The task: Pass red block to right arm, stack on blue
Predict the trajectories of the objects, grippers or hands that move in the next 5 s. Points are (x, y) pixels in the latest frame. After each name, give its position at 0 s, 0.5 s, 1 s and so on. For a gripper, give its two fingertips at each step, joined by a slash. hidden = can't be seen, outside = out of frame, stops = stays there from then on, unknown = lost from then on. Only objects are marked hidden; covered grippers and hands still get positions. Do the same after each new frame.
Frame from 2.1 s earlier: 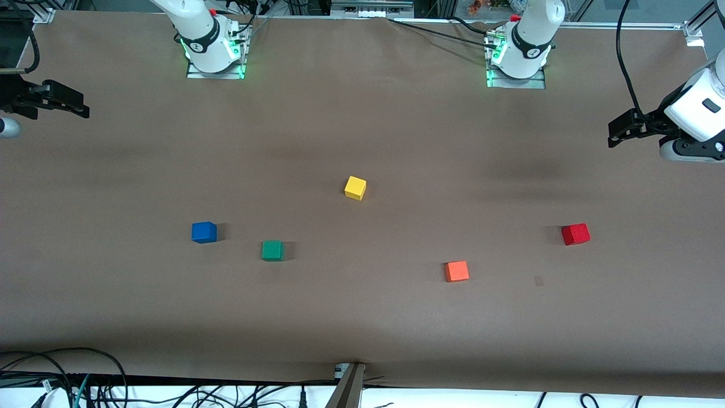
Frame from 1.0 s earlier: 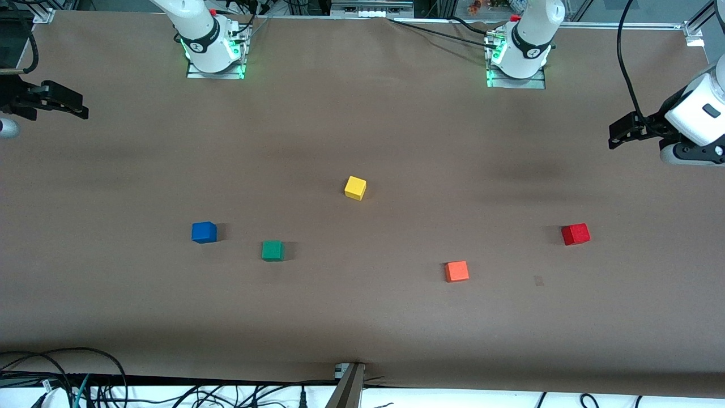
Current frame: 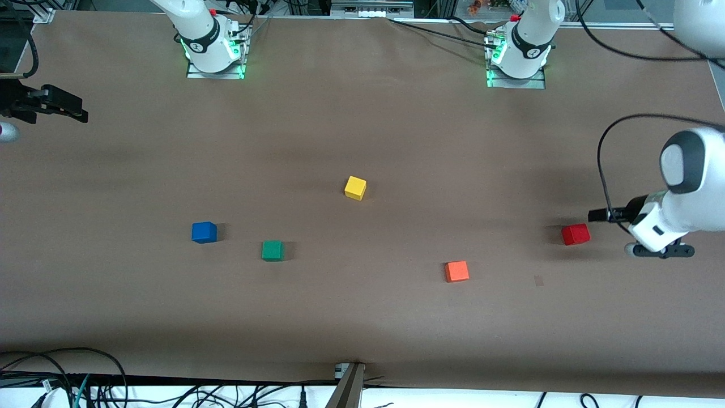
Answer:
red block: (575, 235) (575, 235) (575, 235) (577, 239) (560, 245) (514, 247) (465, 235) (415, 220) (379, 210) (356, 205) (335, 200)
robot's left gripper: (590, 217)/(624, 217) (574, 245)/(606, 246) (557, 235)/(587, 236) (564, 238)/(581, 242) (550, 245)/(566, 255) (505, 242)/(516, 259) (457, 233)/(463, 254) (406, 215)/(411, 238) (355, 197)/(361, 220) (330, 191)/(335, 214) (321, 193)/(327, 217)
robot's right gripper: (37, 119)/(84, 118) (42, 125)/(89, 124) (50, 138)/(95, 136) (66, 150)/(109, 148) (131, 160)/(165, 152) (209, 170)/(230, 162) (263, 184)/(272, 182) (312, 193)/(320, 194) (329, 198)/(335, 198) (329, 201)/(335, 200) (329, 205)/(335, 201)

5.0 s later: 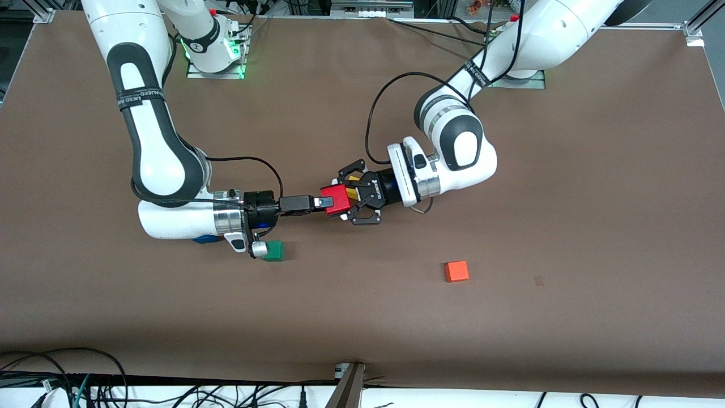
red block: (335, 199) (328, 201) (320, 203) (298, 209) (251, 223) (205, 236) (196, 235) (196, 229) stops
robot's left gripper: (321, 194)/(328, 217) (313, 192)/(320, 216) (311, 190)/(320, 220) (321, 193)/(336, 234) (343, 205)/(357, 246) (363, 211)/(377, 250) (373, 212)/(388, 245) (402, 212)/(421, 238) (470, 197)/(497, 218) (533, 183)/(574, 197) (606, 139)/(657, 145)
robot's right gripper: (329, 205)/(335, 201) (333, 206)/(337, 203) (333, 208)/(336, 204) (303, 222)/(309, 217) (227, 239)/(243, 234) (194, 249)/(213, 247) (193, 239)/(211, 238) (190, 234)/(208, 233) stops

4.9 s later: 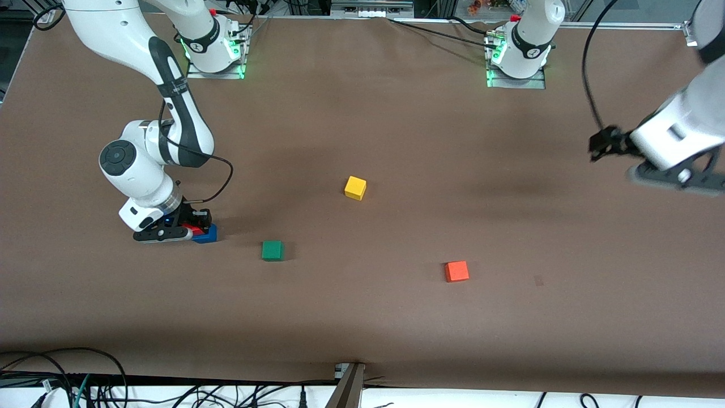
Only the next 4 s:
robot's left gripper: (594, 156)/(643, 164) (601, 119)/(649, 124) (597, 122)/(645, 128) (597, 128)/(645, 134) stops
robot's right gripper: (187, 233)/(205, 232) (186, 234)/(206, 232) (173, 237)/(206, 234) (153, 222)/(188, 218) (114, 184)/(154, 180) (42, 136)/(91, 133) (41, 114)/(91, 110) (45, 118)/(94, 113) (47, 120)/(96, 115)

